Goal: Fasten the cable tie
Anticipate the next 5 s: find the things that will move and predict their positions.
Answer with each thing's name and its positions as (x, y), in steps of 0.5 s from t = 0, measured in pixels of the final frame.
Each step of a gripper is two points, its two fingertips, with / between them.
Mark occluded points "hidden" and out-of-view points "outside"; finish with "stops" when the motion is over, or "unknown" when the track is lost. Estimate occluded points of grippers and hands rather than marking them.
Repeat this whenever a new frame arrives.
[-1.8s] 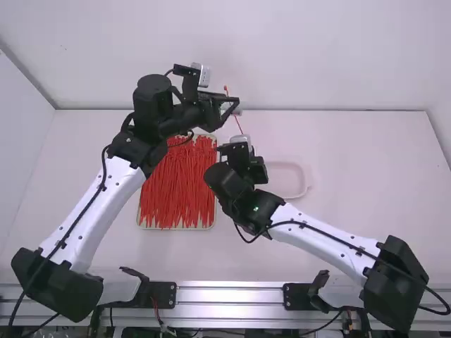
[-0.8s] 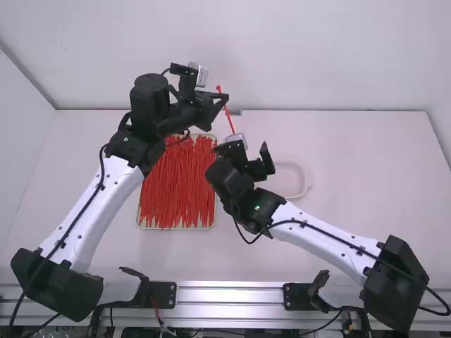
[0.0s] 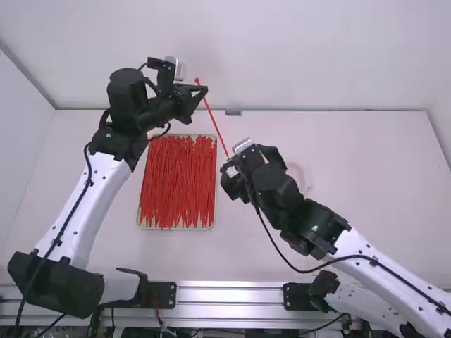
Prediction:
red cable tie: (213, 118) (215, 136) (218, 144) (225, 151) (230, 155) (230, 156) (237, 156) (240, 151) (232, 144) (230, 140) (231, 139)
robot's left gripper: (206, 88)/(206, 88) (213, 107)/(213, 107) (218, 116)/(218, 116) (230, 128)/(230, 128) (234, 130)/(234, 130) (234, 130)/(234, 130) (233, 115)/(236, 145) (236, 105)/(236, 140) (237, 107)/(237, 125) (237, 108)/(237, 120) (237, 108)/(237, 117)
robot's right gripper: (225, 167)/(257, 146) (236, 167)/(261, 140) (243, 165)/(257, 138) (242, 177)/(244, 149) (232, 180)/(230, 163) (230, 172)/(230, 172) (236, 167)/(236, 167) (239, 160)/(239, 160) (227, 153)/(227, 153) (228, 150)/(228, 150) (230, 149)/(230, 149)

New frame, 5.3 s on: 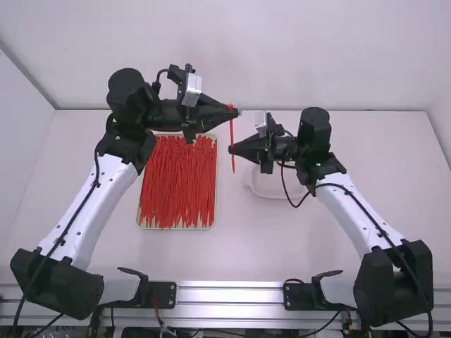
red cable tie: (232, 139) (229, 147) (227, 155) (223, 146) (218, 135) (215, 131) (214, 136) (218, 153) (225, 167) (229, 168) (230, 167)
robot's left gripper: (237, 112)/(237, 113) (237, 113)/(237, 113) (236, 116)/(236, 116) (232, 113)/(232, 113) (210, 94)/(210, 94) (211, 96)/(211, 96) (209, 92)/(209, 92) (216, 115)/(216, 115) (230, 129)/(230, 129) (229, 126)/(229, 126) (228, 125)/(228, 125)
robot's right gripper: (229, 149)/(229, 149) (230, 150)/(230, 148) (229, 165)/(231, 134) (230, 169)/(233, 136) (241, 171)/(240, 133) (242, 169)/(242, 132) (243, 181)/(241, 150) (243, 183)/(242, 154) (243, 186)/(242, 158) (236, 197)/(234, 175) (231, 199)/(229, 182)

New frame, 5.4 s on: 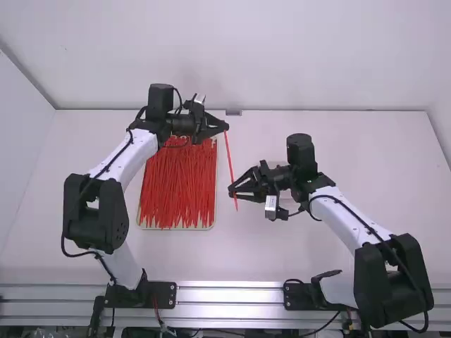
red cable tie: (230, 166) (230, 165) (230, 164) (228, 162) (227, 159) (227, 154) (226, 149) (228, 133) (226, 135) (225, 137) (225, 138)
robot's left gripper: (228, 126)/(228, 126) (228, 127)/(228, 127) (228, 127)/(228, 127) (228, 127)/(228, 127) (228, 127)/(228, 127) (228, 126)/(228, 126) (229, 126)/(229, 126) (230, 110)/(230, 110) (231, 116)/(231, 116) (230, 120)/(230, 120) (230, 121)/(230, 121)
robot's right gripper: (230, 194)/(229, 189) (230, 192)/(230, 192) (230, 192)/(230, 192) (226, 190)/(226, 190) (227, 186)/(227, 186) (226, 184)/(226, 184) (221, 172)/(221, 172) (226, 144)/(226, 144) (220, 149)/(220, 149) (216, 152)/(216, 152) (216, 145)/(216, 145)

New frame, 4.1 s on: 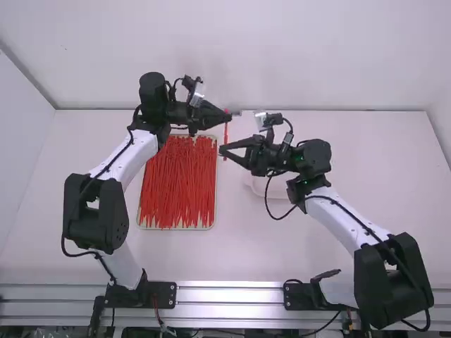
robot's left gripper: (231, 117)/(231, 117) (230, 121)/(230, 121) (230, 121)/(230, 121) (230, 124)/(230, 124) (230, 123)/(230, 123) (232, 124)/(232, 124) (237, 125)/(237, 125) (236, 125)/(236, 125) (231, 122)/(231, 122) (233, 125)/(233, 125) (234, 125)/(234, 125)

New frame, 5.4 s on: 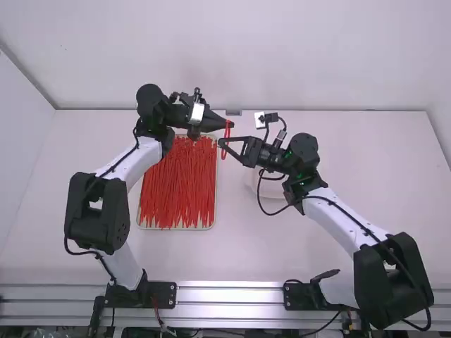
red cable tie: (225, 140) (226, 142) (225, 144) (225, 144) (226, 145) (228, 145) (230, 145) (232, 145) (222, 147) (226, 150) (230, 154)
robot's left gripper: (234, 125)/(234, 125) (233, 129)/(233, 129) (232, 133)/(232, 133) (231, 136)/(231, 136) (233, 136)/(233, 136) (234, 137)/(234, 137) (235, 137)/(235, 137) (237, 137)/(237, 137) (228, 141)/(228, 141) (234, 146)/(234, 146) (234, 145)/(234, 145)
robot's right gripper: (221, 141)/(221, 141) (222, 138)/(222, 138) (221, 140)/(221, 140) (221, 140)/(221, 140) (223, 139)/(223, 139) (226, 138)/(226, 138) (228, 137)/(228, 137) (230, 136)/(230, 136) (241, 129)/(242, 130) (232, 133)/(232, 133) (233, 132)/(233, 132)

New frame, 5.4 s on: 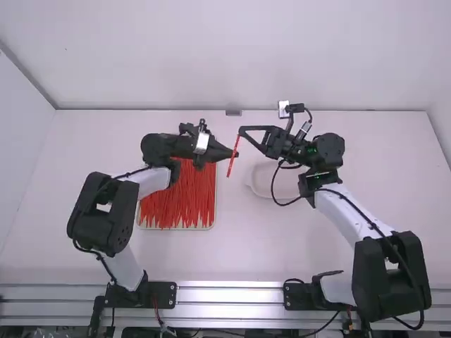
red cable tie: (233, 156) (237, 155) (235, 166) (235, 165) (234, 161) (233, 152) (236, 143) (238, 135) (243, 136) (258, 137) (280, 134)
robot's left gripper: (238, 155)/(238, 155) (236, 168)/(236, 168) (234, 183)/(234, 183) (234, 183)/(234, 183) (230, 180)/(230, 180) (232, 165)/(232, 165) (235, 153)/(235, 153) (237, 155)/(237, 155) (237, 151)/(236, 156) (219, 120)/(218, 148) (203, 131)/(208, 136)
robot's right gripper: (241, 128)/(241, 128) (251, 120)/(251, 120) (267, 96)/(267, 96) (271, 96)/(271, 96) (266, 112)/(268, 112) (245, 135)/(247, 133) (237, 140)/(240, 136) (229, 139)/(229, 139) (229, 141)/(229, 141) (246, 143)/(246, 143) (275, 137)/(275, 137)

